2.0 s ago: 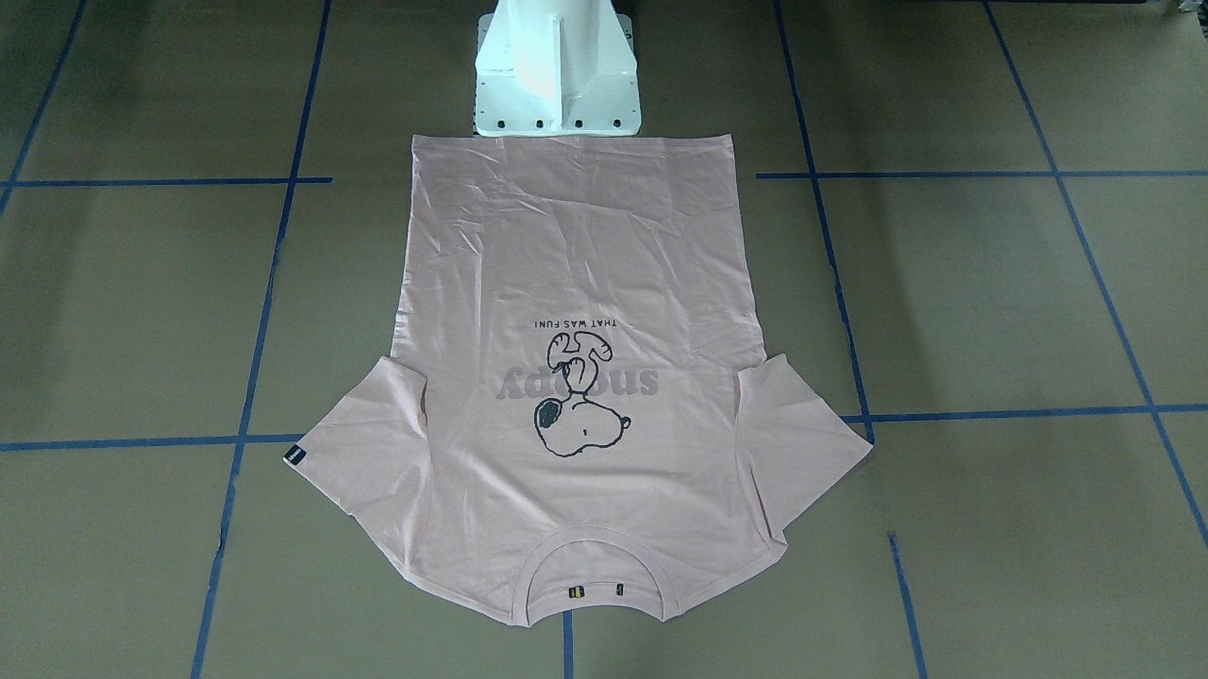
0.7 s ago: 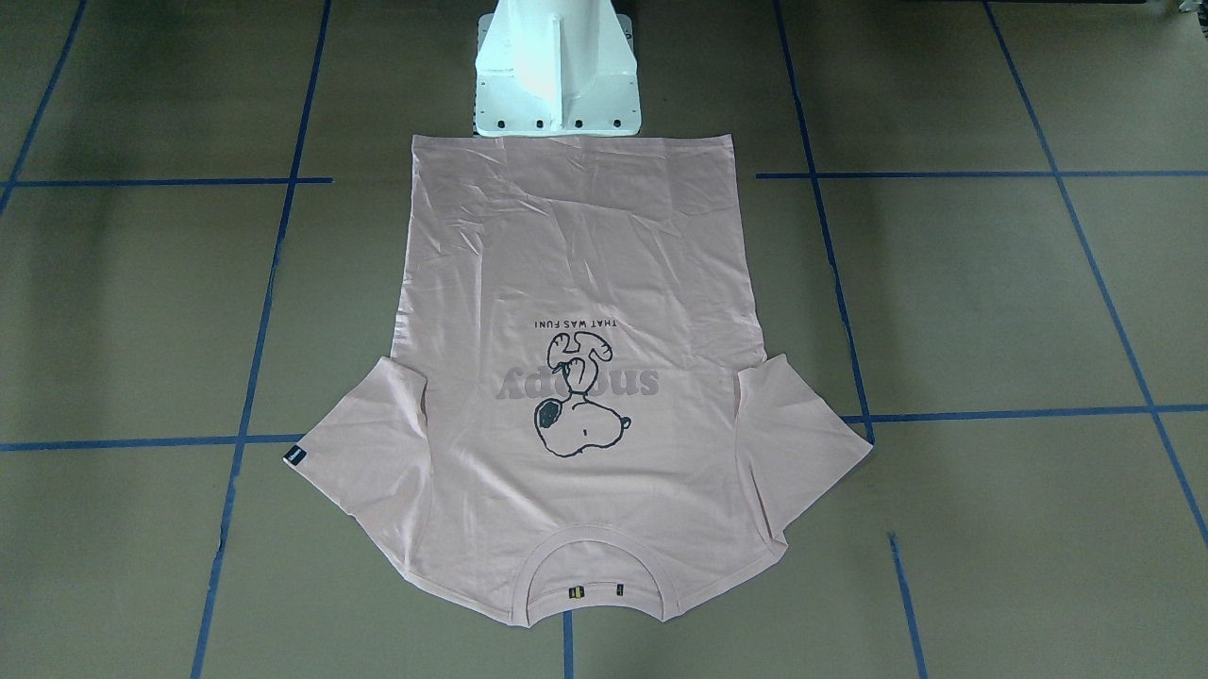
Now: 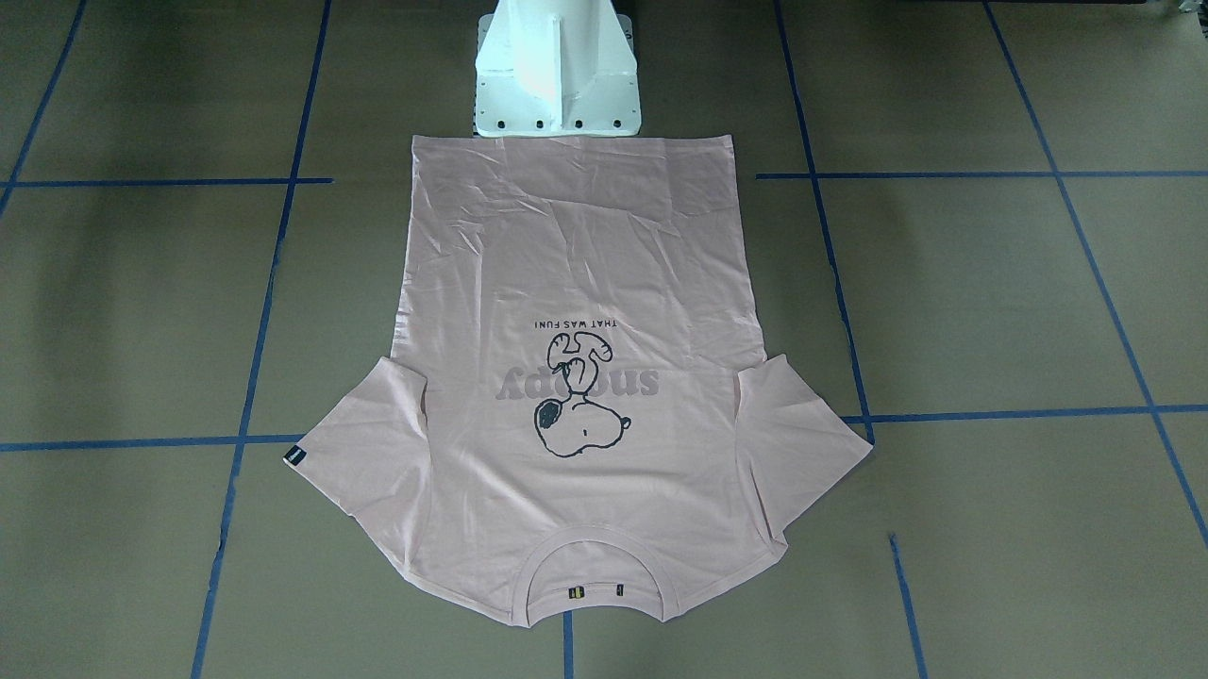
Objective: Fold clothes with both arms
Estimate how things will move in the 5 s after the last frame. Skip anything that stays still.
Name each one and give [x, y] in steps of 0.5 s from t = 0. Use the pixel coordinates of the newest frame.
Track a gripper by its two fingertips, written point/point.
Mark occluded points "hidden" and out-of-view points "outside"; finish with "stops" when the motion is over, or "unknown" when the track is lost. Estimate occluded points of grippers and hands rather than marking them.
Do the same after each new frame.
robot's left gripper: outside outside/[1120, 380] [1138, 422]/[1052, 379] [1126, 422]/[1042, 378] stops
robot's right gripper: outside [51, 421]/outside [248, 463]/[176, 463] [315, 451]/[257, 449] [323, 452]/[274, 451] [308, 463]/[266, 461] [312, 467]/[271, 464] [313, 467]/[273, 465] [317, 465]/[279, 462] [313, 464]/[294, 463] [320, 463]/[319, 462]

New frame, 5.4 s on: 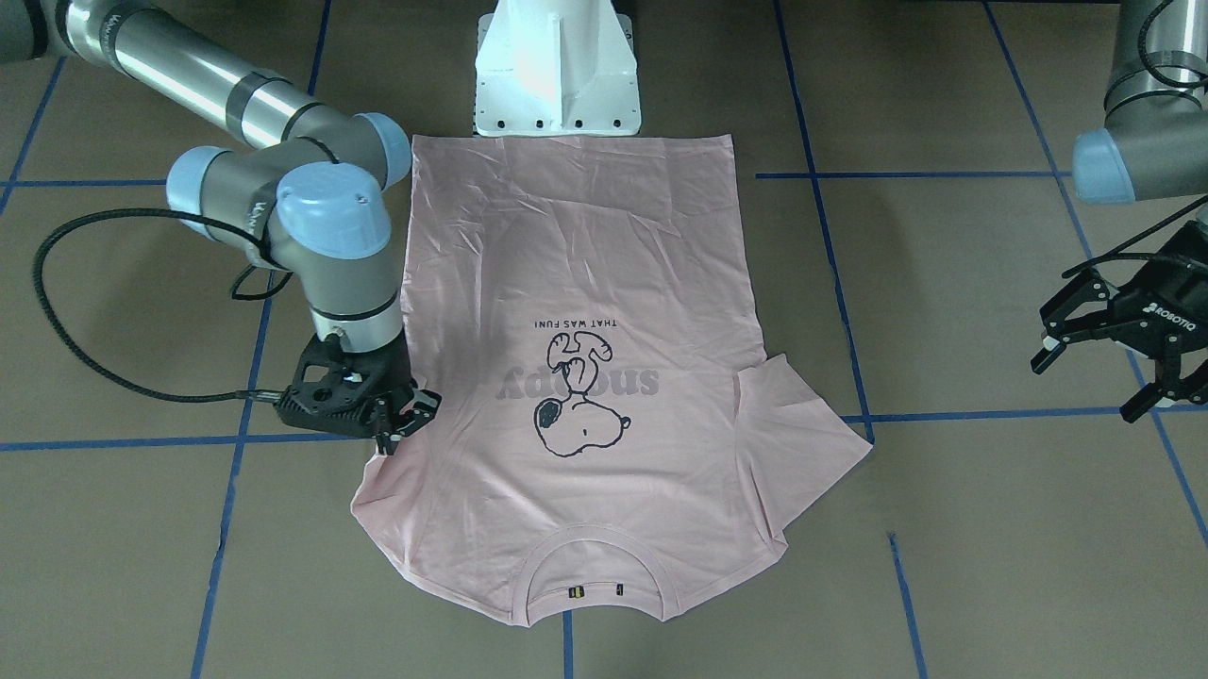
robot's left gripper: [1121, 417]/[1036, 372] [1121, 417]/[1036, 372] [1119, 417]/[1035, 373] [1060, 430]/[980, 403] [952, 446]/[887, 435] [902, 475]/[853, 472] [891, 465]/[849, 462] [882, 458]/[842, 455] [868, 457]/[847, 455] [855, 455]/[854, 455] [830, 448]/[829, 448]
robot's right gripper: [385, 451]/[384, 451] [451, 440]/[448, 439] [480, 459]/[429, 448] [427, 483]/[343, 477] [261, 468]/[167, 478] [239, 462]/[144, 474] stops

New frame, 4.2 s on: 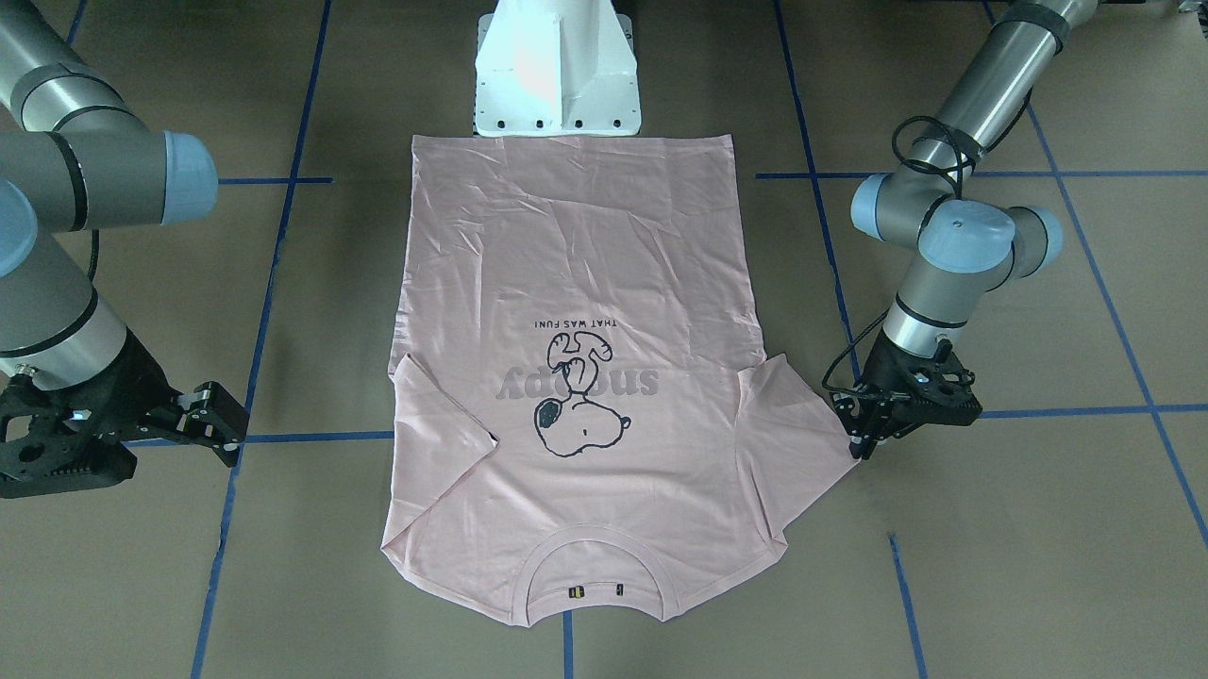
robot's left gripper: [858, 456]/[854, 456] [848, 454]/[847, 454] [800, 438]/[799, 438] [728, 434]/[727, 434] [719, 452]/[717, 452] [730, 417]/[684, 415] [743, 320]/[672, 306] [740, 243]/[676, 229] [750, 207]/[697, 201] [736, 172]/[695, 168] [745, 154]/[705, 150]
robot's right gripper: [234, 460]/[140, 471] [235, 460]/[140, 471] [235, 460]/[140, 471] [237, 459]/[143, 470] [240, 459]/[146, 470] [269, 432]/[178, 440] [365, 294]/[292, 294] [425, 189]/[363, 187] [445, 162]/[390, 160] stops

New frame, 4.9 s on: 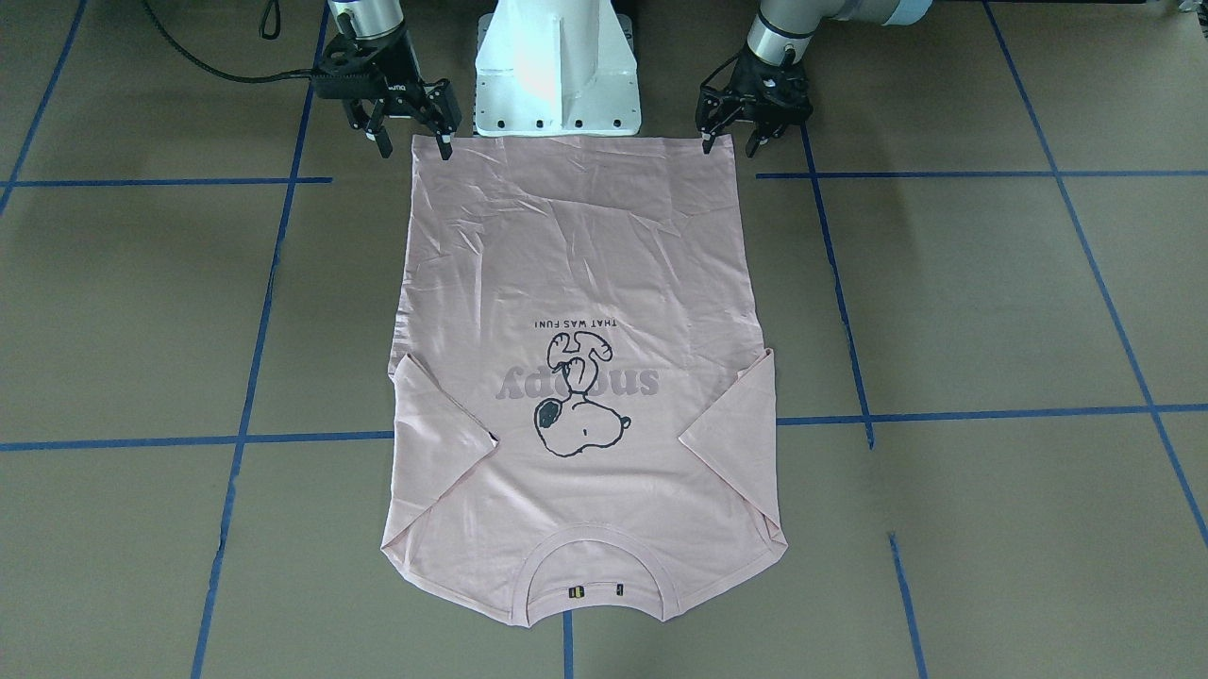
robot's left gripper: [745, 157]/[705, 153] [737, 147]/[705, 144] [730, 146]/[710, 144] [728, 145]/[711, 143] [728, 145]/[713, 143] [725, 145]/[718, 144] [721, 143]/[720, 143] stops

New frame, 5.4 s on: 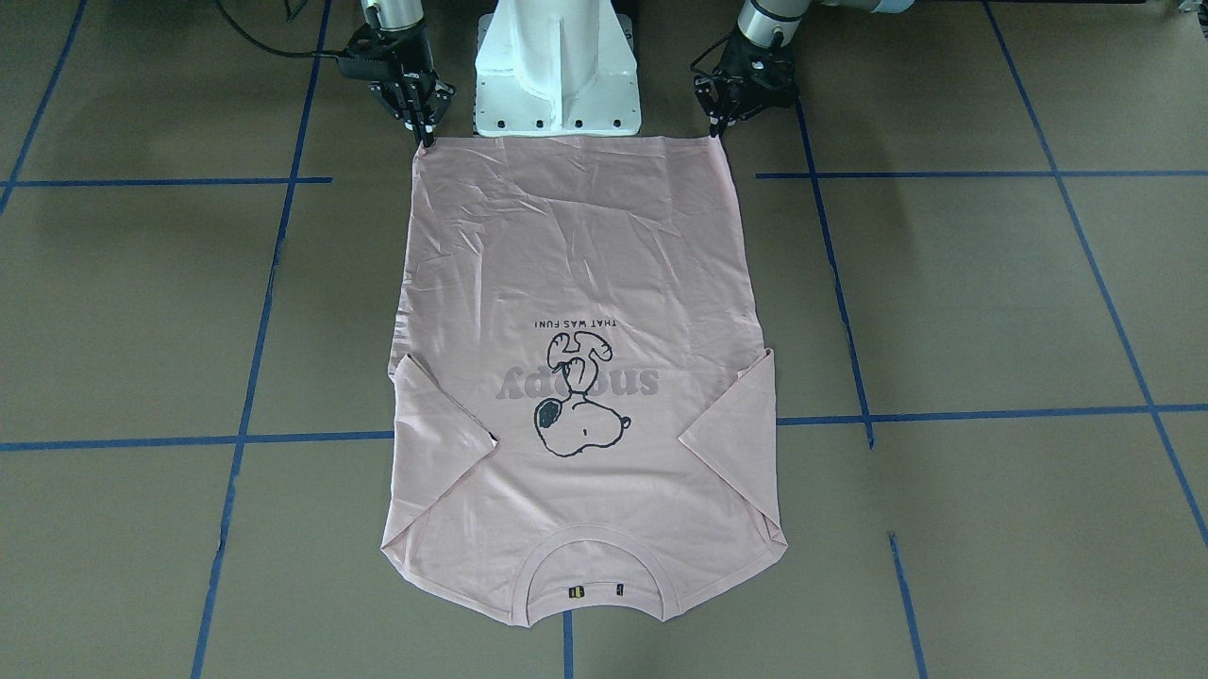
pink Snoopy T-shirt: [581, 377] [579, 336] [576, 295] [576, 282] [583, 341] [590, 356] [597, 367] [604, 378] stops
robot's left gripper: [714, 137]/[713, 137] [710, 117]/[709, 117] [694, 7]/[693, 6] [694, 12]/[693, 11] [727, 154]/[725, 154] [779, 261]/[778, 261] [803, 354]/[801, 354] [809, 404]/[808, 403] [809, 405]/[798, 403] [817, 344]/[749, 331] [782, 261]/[721, 250]
robot's right gripper: [433, 146]/[422, 145] [421, 144]/[420, 143] [379, 58]/[377, 58] [377, 33]/[376, 33] [401, 192]/[400, 192] [412, 341]/[411, 340] [424, 429]/[423, 428] [417, 464]/[416, 464] [430, 472]/[405, 466] [436, 470]/[363, 466] [416, 453]/[337, 453]

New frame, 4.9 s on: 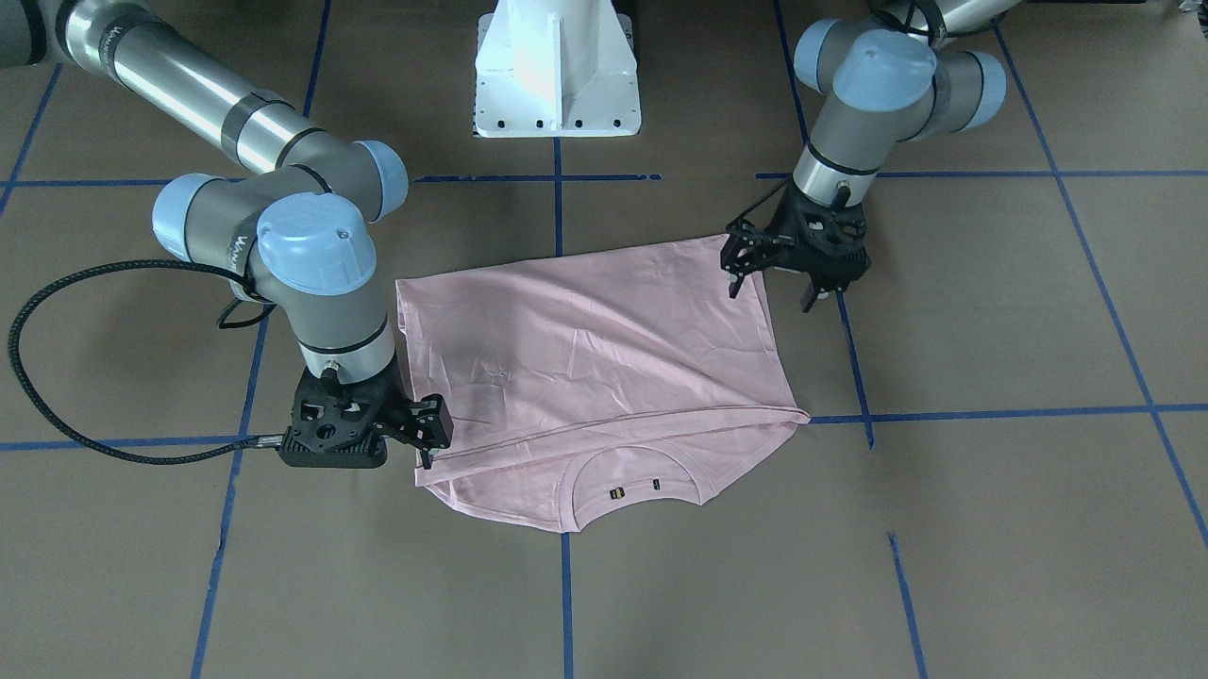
pink Snoopy T-shirt: [597, 379] [597, 379] [597, 379] [597, 379] [597, 379] [610, 382] [631, 387] [666, 422] [706, 465] [734, 496] [734, 496]
robot's left gripper: [786, 268]/[723, 256] [771, 263]/[725, 258] [760, 261]/[722, 257] [748, 251]/[714, 247] [739, 250]/[719, 247] [739, 252]/[738, 252] [820, 320]/[819, 320] [888, 491]/[887, 490] [942, 606]/[940, 606] [1014, 615]/[961, 600] [1021, 589]/[934, 560]
robot's right gripper: [418, 455]/[339, 455] [414, 452]/[335, 452] [414, 452]/[335, 452] [413, 452]/[333, 453] [414, 452]/[335, 452] [412, 453]/[333, 453] [406, 457]/[326, 457] [402, 460]/[322, 460] [395, 465]/[314, 464] [428, 458]/[352, 449] [537, 397]/[481, 376]

